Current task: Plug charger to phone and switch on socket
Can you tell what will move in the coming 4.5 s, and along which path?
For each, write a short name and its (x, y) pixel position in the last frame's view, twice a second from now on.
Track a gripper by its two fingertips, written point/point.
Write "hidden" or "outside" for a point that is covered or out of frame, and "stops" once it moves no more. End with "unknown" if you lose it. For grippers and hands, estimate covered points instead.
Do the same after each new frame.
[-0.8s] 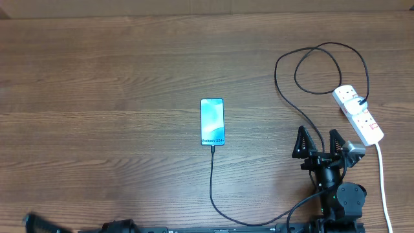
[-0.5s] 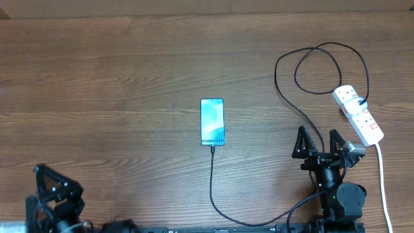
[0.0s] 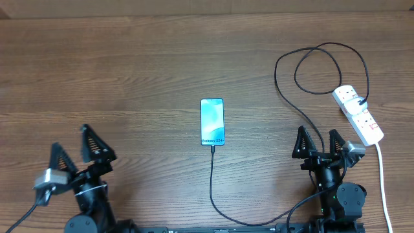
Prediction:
robot's left gripper: (56, 143)/(83, 127) (83, 133)/(116, 126) (98, 140)/(131, 134) stops

